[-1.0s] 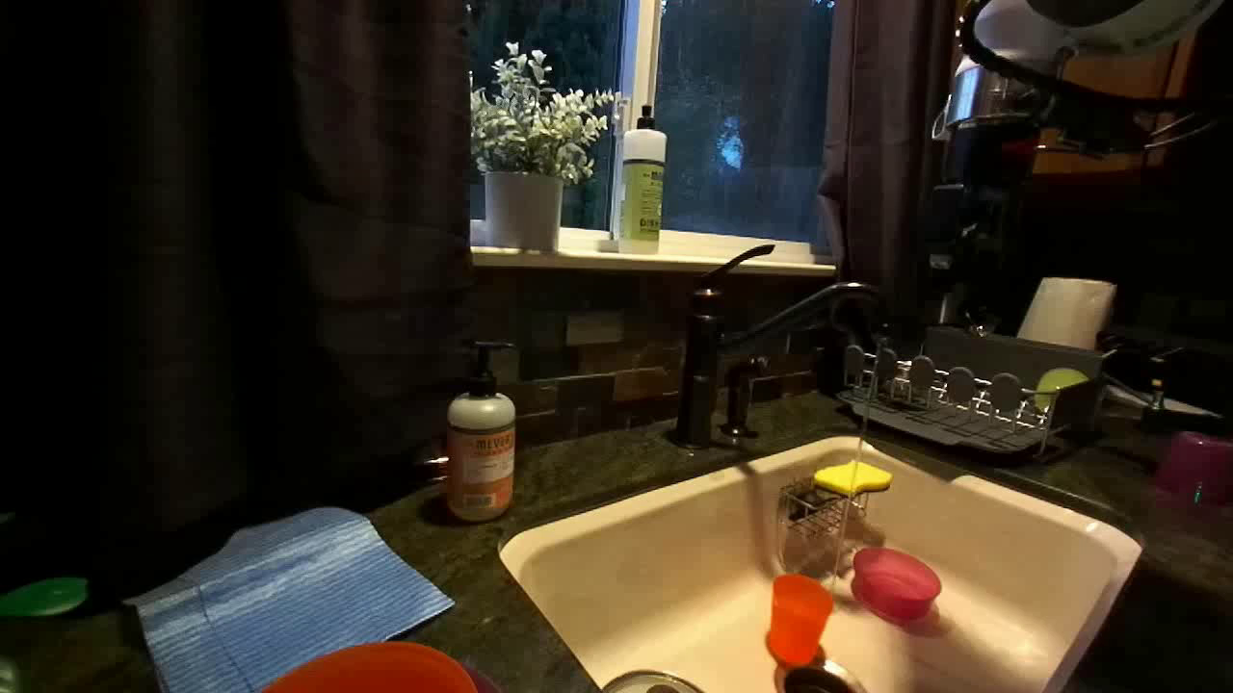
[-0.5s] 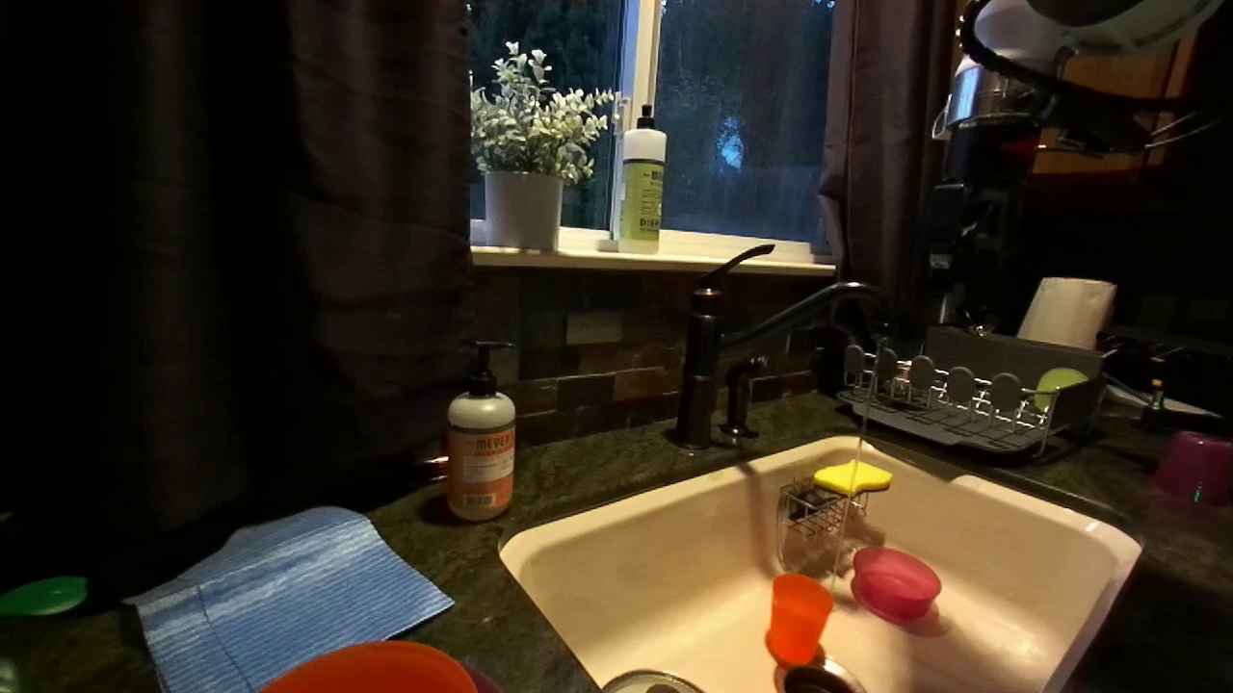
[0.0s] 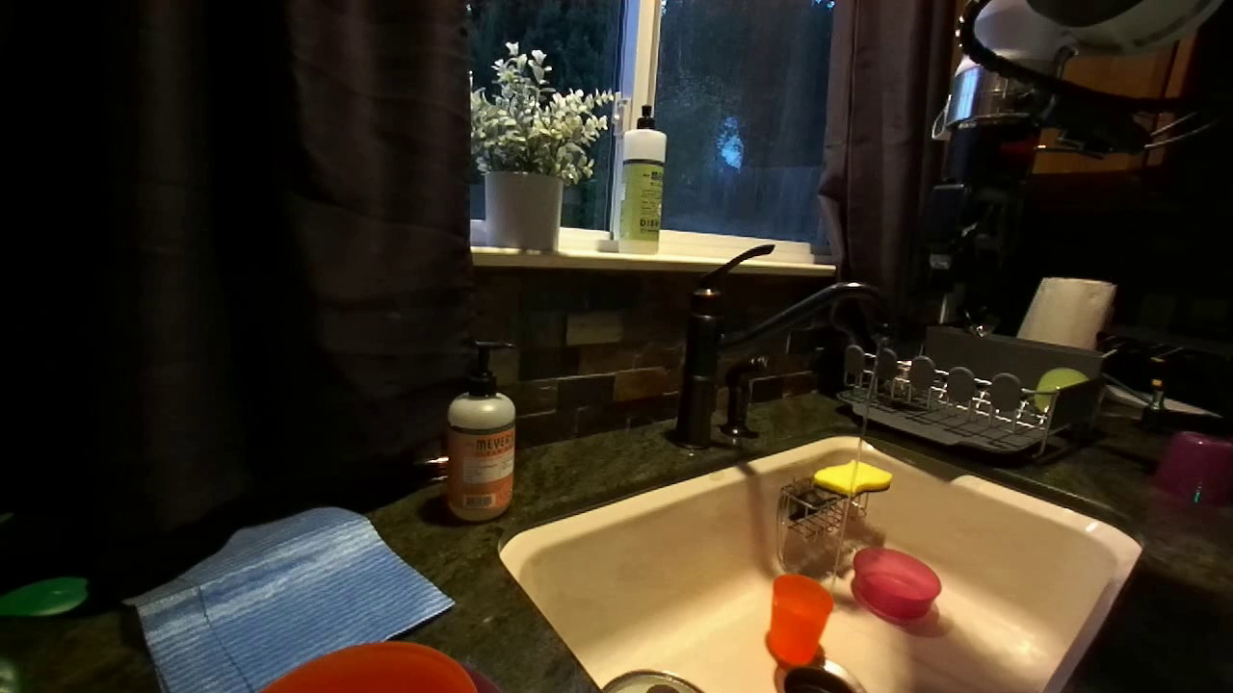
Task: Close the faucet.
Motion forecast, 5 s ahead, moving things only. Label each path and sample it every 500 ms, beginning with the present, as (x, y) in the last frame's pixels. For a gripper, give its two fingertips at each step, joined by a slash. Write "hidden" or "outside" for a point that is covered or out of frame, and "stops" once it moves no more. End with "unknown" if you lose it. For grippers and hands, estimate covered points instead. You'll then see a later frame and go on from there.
black robot gripper: (936, 277)/(961, 283) (942, 259)/(967, 267) (936, 244)/(963, 256) (938, 245)/(965, 257) (930, 237)/(959, 250) (908, 224)/(943, 241) (869, 212)/(913, 229) (814, 210)/(868, 226) (775, 221)/(830, 240) (762, 239)/(819, 259) (763, 244)/(820, 263)

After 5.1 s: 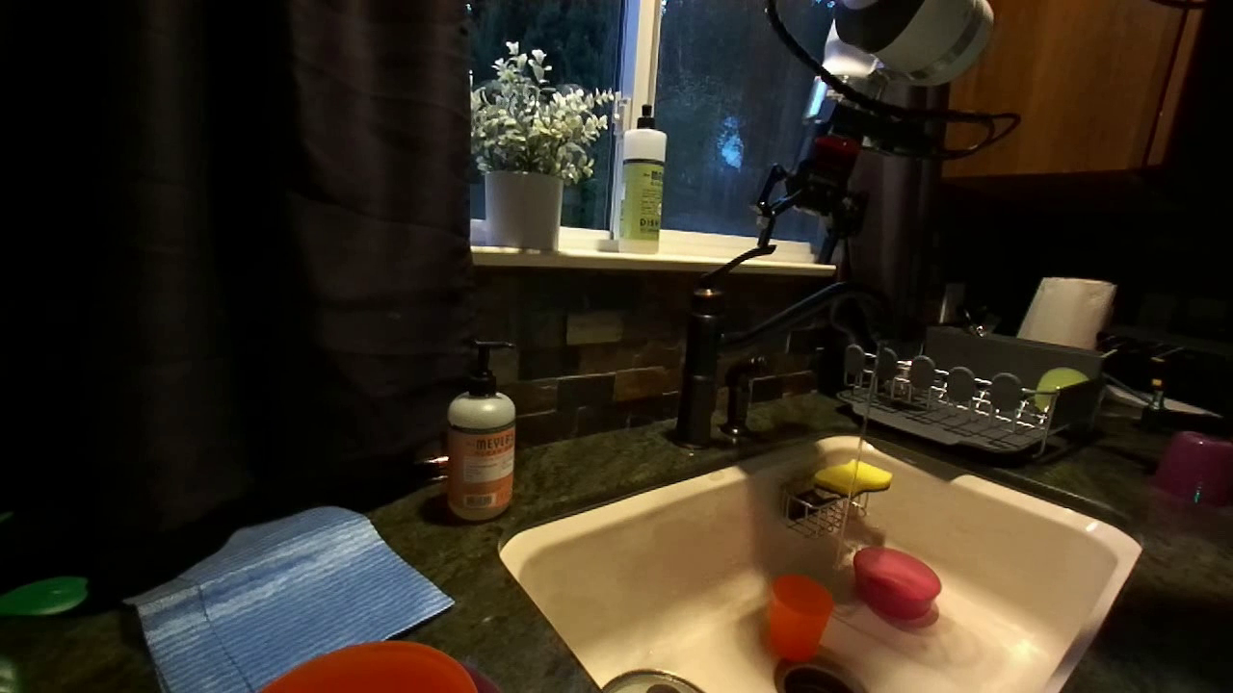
black robot gripper: (763, 244)/(821, 264) (763, 245)/(821, 263) (763, 246)/(821, 262) (769, 252)/(821, 262) (769, 255)/(825, 263) (770, 256)/(828, 264) (806, 246)/(858, 254) (859, 231)/(902, 238) (911, 216)/(946, 223) (922, 216)/(956, 225) (932, 216)/(967, 226)

